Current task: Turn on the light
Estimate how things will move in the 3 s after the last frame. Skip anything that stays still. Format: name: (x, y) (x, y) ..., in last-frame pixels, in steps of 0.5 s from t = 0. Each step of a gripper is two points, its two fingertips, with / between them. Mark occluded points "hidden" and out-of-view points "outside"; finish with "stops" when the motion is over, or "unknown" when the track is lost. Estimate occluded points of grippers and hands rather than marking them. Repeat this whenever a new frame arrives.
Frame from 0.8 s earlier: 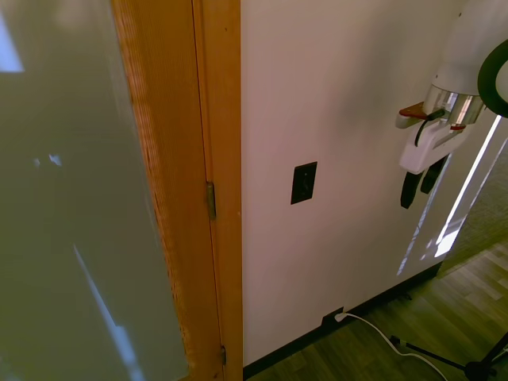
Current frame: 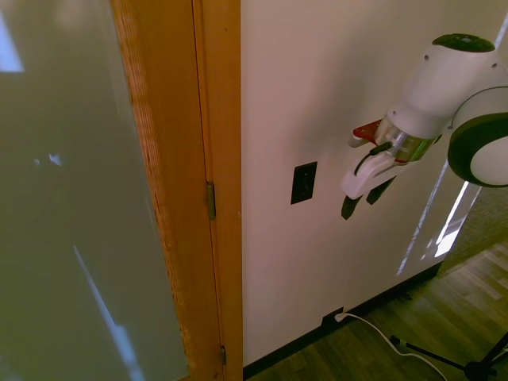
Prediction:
robot gripper: (345, 218)/(370, 203) (321, 208)/(347, 198) (301, 200)/(328, 194) (294, 199)/(320, 192) (293, 199)/(311, 193) (297, 197)/(305, 194) (303, 191)/(307, 189)

